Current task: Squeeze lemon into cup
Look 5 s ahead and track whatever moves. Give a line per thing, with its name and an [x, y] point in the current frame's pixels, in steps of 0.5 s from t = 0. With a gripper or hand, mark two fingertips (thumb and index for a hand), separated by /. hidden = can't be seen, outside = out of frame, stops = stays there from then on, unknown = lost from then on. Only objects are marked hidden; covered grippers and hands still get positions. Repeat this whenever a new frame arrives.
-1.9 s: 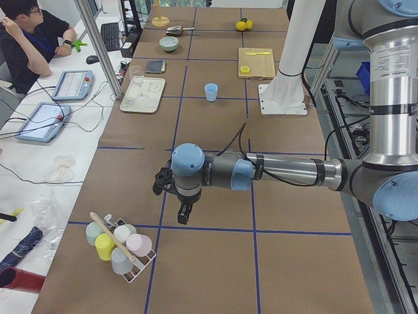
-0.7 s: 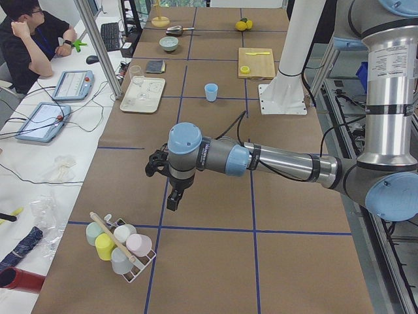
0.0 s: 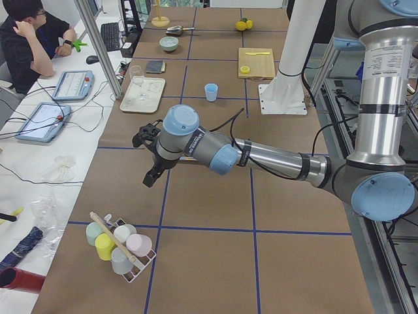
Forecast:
hand on the left: [20, 24]/[14, 23] [21, 23]/[15, 22] [21, 22]/[15, 21] [22, 22]/[16, 20] [23, 22]/[17, 19] [25, 23]/[19, 19] [26, 23]/[21, 18] stops
robot's left gripper: [151, 185]/[166, 167] [143, 175]/[159, 159] [148, 184]/[163, 167] [160, 209]/[169, 188] [164, 218]/[173, 196] stops
robot's right gripper: [205, 9]/[202, 4] [203, 9]/[201, 4] [206, 17]/[204, 12] [215, 33]/[212, 29] [226, 53]/[223, 48] [239, 66]/[235, 59] [247, 71]/[243, 63] [247, 73]/[243, 65] stops

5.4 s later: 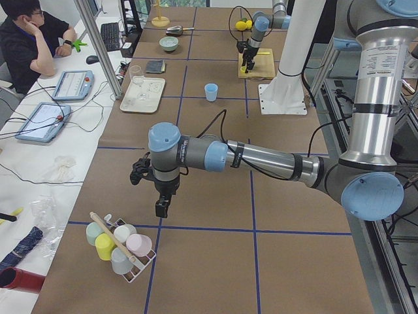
hand on the left: [27, 22]/[23, 17] [27, 22]/[23, 17] [27, 22]/[23, 17] [24, 23]/[19, 20] [21, 24]/[15, 24] [19, 25]/[13, 25] [17, 25]/[11, 25] stops

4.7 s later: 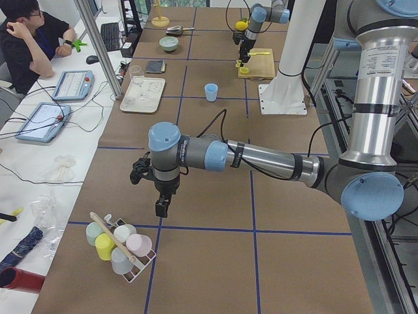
yellow lemon slice: [240, 63] [237, 64] [231, 65] [225, 66] [215, 73] [212, 77] [211, 80] hidden hidden hidden hidden
hand on the left: [15, 24]/[8, 24] [19, 24]/[13, 23] [28, 23]/[22, 20] [35, 22]/[31, 17] [24, 22]/[19, 19] [17, 24]/[11, 22] [10, 25]/[4, 25] [9, 25]/[2, 25] [12, 22]/[5, 23] [16, 23]/[10, 22] [18, 24]/[14, 22]
robot's left gripper: [164, 216]/[173, 195] [164, 216]/[173, 195] [164, 216]/[173, 195] [164, 216]/[173, 195] [164, 216]/[173, 195] [164, 216]/[173, 195] [164, 216]/[173, 195] [164, 216]/[173, 195] [164, 216]/[172, 195] [160, 211]/[169, 190] [157, 196]/[168, 176]
robot's right gripper: [241, 67]/[239, 63] [240, 69]/[239, 65] [236, 68]/[235, 63] [226, 71]/[225, 67] [215, 78]/[215, 73] [210, 85]/[211, 80] [211, 86]/[211, 81] [212, 87]/[212, 79] [212, 85]/[212, 77] [207, 68]/[204, 59] [197, 45]/[193, 37]

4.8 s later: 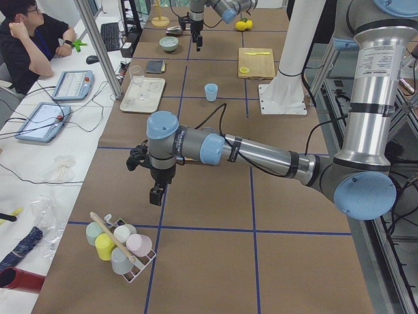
steel muddler with black tip: [195, 160] [195, 160] [195, 160] [195, 160] [195, 160] [194, 158] [193, 155] [190, 150] [181, 131] [175, 103] [173, 75]
hand on the left: [18, 24]/[14, 22] [18, 24]/[13, 22] [25, 27]/[20, 26] [53, 42]/[53, 40] [81, 57]/[86, 53] [92, 63]/[98, 58] stops
robot's left gripper: [158, 204]/[168, 184] [160, 176]/[171, 158] [175, 159]/[180, 143] [186, 156]/[188, 143] [185, 165]/[187, 153] [187, 163]/[189, 154] [188, 161]/[189, 156] [183, 152]/[184, 148] [174, 132]/[176, 128] [167, 104]/[170, 101] [166, 73]/[170, 70]
robot's right gripper: [199, 52]/[195, 44] [199, 33]/[197, 26] [204, 23]/[203, 16] [209, 17]/[208, 9] [212, 14]/[211, 6] stops

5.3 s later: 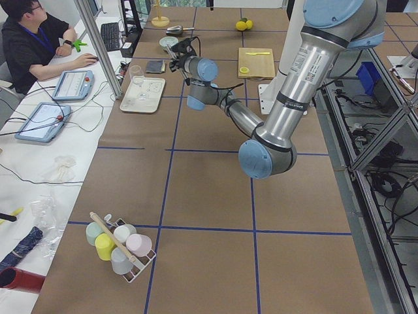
steel muddler with black tip: [178, 64] [191, 63] [198, 64] [200, 68] [202, 72] [204, 76] [205, 79] [204, 69] [199, 72] [192, 83] [188, 107]
robot's left gripper: [173, 61]/[177, 58] [188, 54]/[193, 51] [195, 65]/[199, 62] [198, 68]/[201, 66] [198, 68]/[202, 65] [198, 74]/[201, 72] [200, 75]/[203, 73] [200, 65]/[204, 62] [194, 60]/[198, 57] [186, 82]/[189, 79] [178, 113]/[180, 109]

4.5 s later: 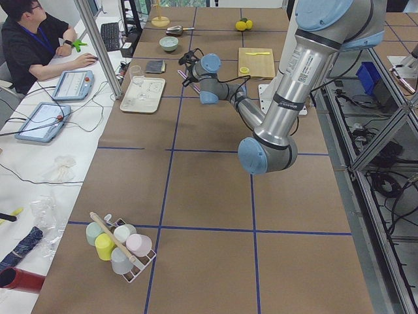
steel muddler with black tip: [191, 84] [188, 109] [185, 134] [182, 158] [184, 159] [186, 160] [187, 161] [189, 163] stops
hand on the right: [57, 49]/[56, 54] [57, 49]/[56, 54] [57, 49]/[56, 54] [57, 48]/[56, 53] [62, 40]/[64, 45] [79, 33]/[84, 34] [100, 27]/[108, 24] stops
robot's left gripper: [185, 84]/[188, 81] [178, 116]/[179, 112] [173, 148]/[173, 144] [174, 162]/[175, 158] [177, 163]/[178, 159] [178, 163]/[179, 160] [179, 164]/[181, 161] [182, 165]/[183, 162] [183, 167]/[185, 161] [182, 164]/[187, 152] [171, 158]/[179, 146]

